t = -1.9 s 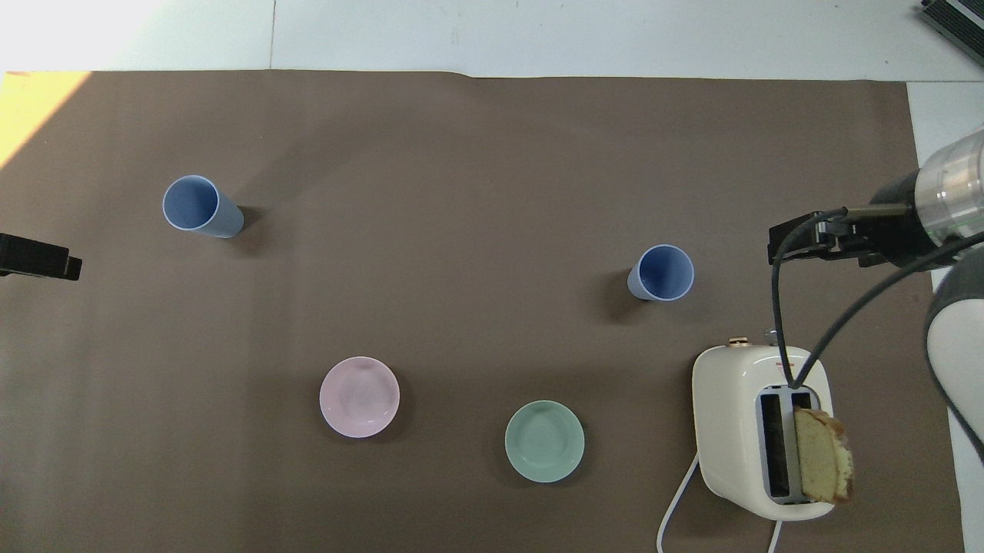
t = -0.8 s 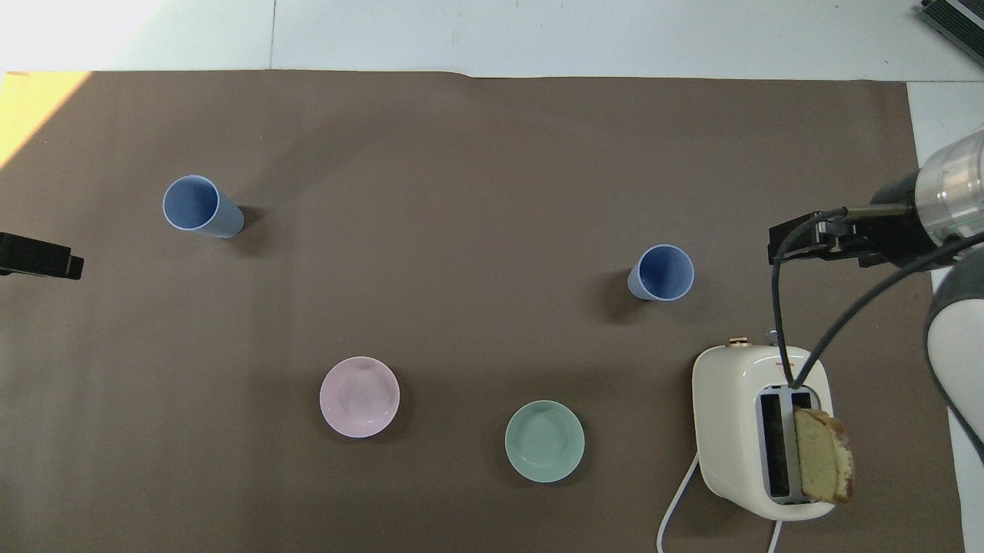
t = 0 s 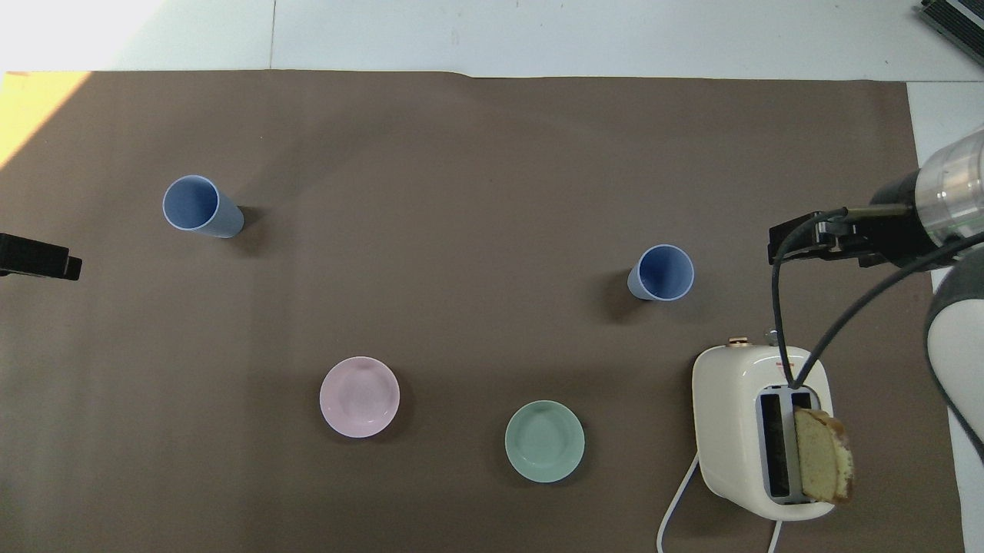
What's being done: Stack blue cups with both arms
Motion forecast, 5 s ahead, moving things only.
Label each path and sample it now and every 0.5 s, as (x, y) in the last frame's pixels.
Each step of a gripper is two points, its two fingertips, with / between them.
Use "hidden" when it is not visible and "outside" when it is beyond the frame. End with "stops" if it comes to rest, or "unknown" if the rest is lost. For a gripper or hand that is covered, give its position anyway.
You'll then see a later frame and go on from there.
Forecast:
robot's left gripper: (67, 267)/outside (67, 268)/outside (67, 268)/outside (67, 268)/outside (67, 268)/outside (67, 268)/outside (67, 268)/outside (67, 268)/outside (72, 269)/outside (109, 265)/(28, 259) (141, 253)/(68, 249)

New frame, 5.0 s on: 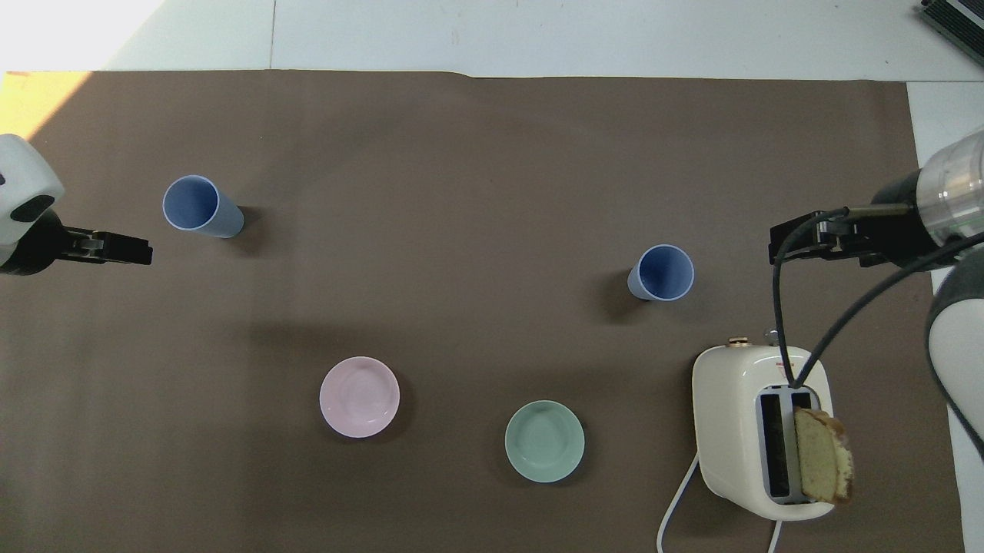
blue cup: (203, 207) (203, 207) (203, 207) (203, 207) (206, 206) (211, 202) (296, 225) (410, 261) (478, 280) (480, 285) (481, 287)
robot's left gripper: (142, 253)/(69, 248) (151, 219)/(83, 217) (182, 196)/(129, 194) (187, 202)/(155, 201) (179, 204)/(176, 204) (176, 196)/(173, 196) (271, 220)/(269, 220) (396, 261)/(394, 261) (454, 280)/(451, 280) (471, 277)/(434, 280) (427, 247)/(371, 254)
robot's right gripper: (860, 257)/(776, 255) (860, 257)/(776, 255) (860, 257)/(776, 255) (860, 257)/(776, 255) (860, 257)/(776, 255) (860, 256)/(776, 254) (860, 256)/(776, 254) (860, 256)/(776, 254) (859, 256)/(775, 254) (857, 254)/(774, 252) (801, 242)/(729, 240)

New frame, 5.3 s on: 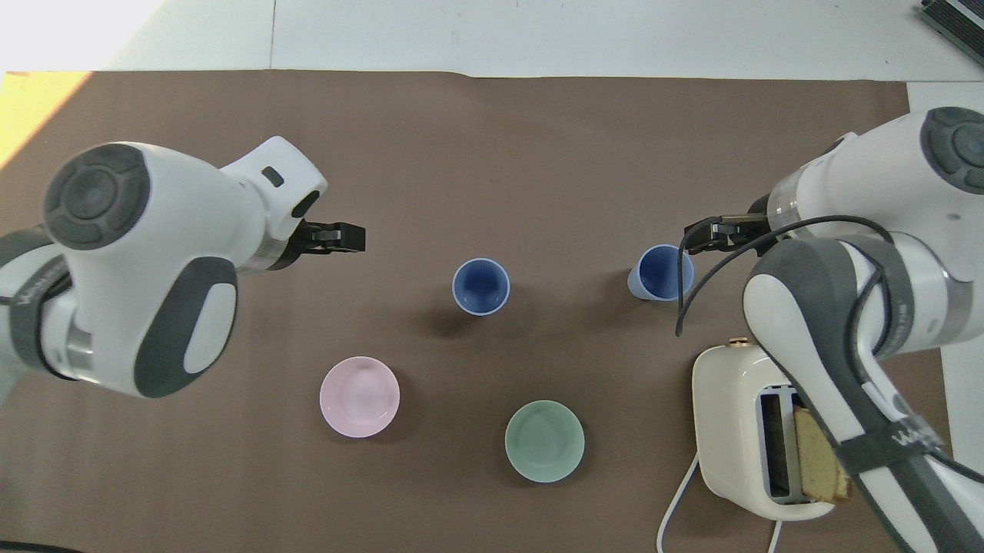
blue cup: (661, 273) (661, 273) (659, 272) (648, 261) (575, 250) (498, 253) (474, 262) (482, 269) (481, 275) (479, 284) (481, 284)
robot's left gripper: (350, 241)/(284, 243) (157, 236)/(79, 229) (76, 251)/outside (76, 252)/outside (78, 252)/outside stops
robot's right gripper: (757, 249)/(694, 247) (726, 264)/(669, 262) (694, 270)/(667, 271) (673, 267)/(671, 267) (612, 244)/(609, 244) (521, 256)/(519, 255) (510, 265)/(507, 264) (516, 275)/(513, 274) (512, 278)/(510, 277) (530, 282)/(494, 274) (561, 282)/(496, 268)

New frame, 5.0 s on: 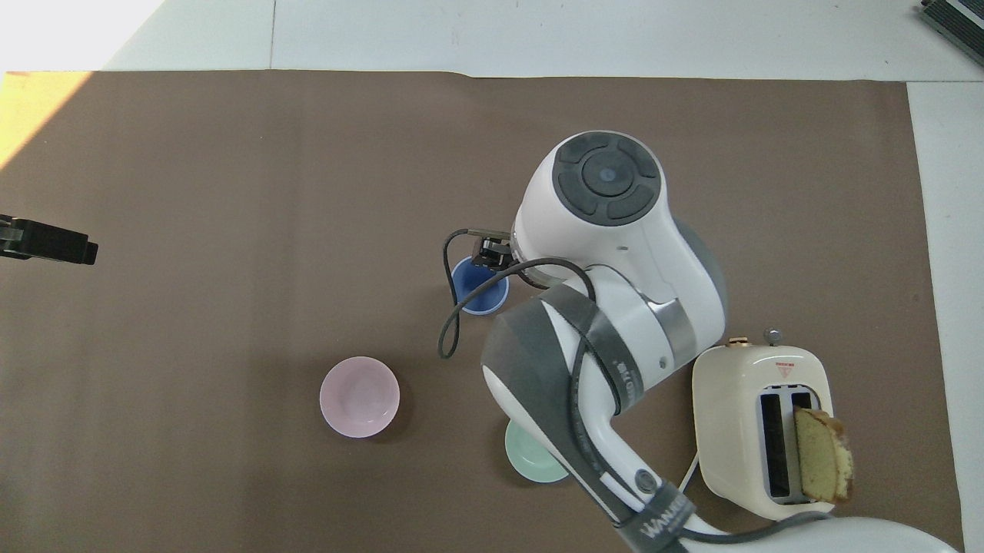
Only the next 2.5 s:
robot's right gripper: (565, 282)/(499, 267) (736, 246)/(651, 242) (856, 244)/(762, 246) (865, 254)/(779, 254) stops

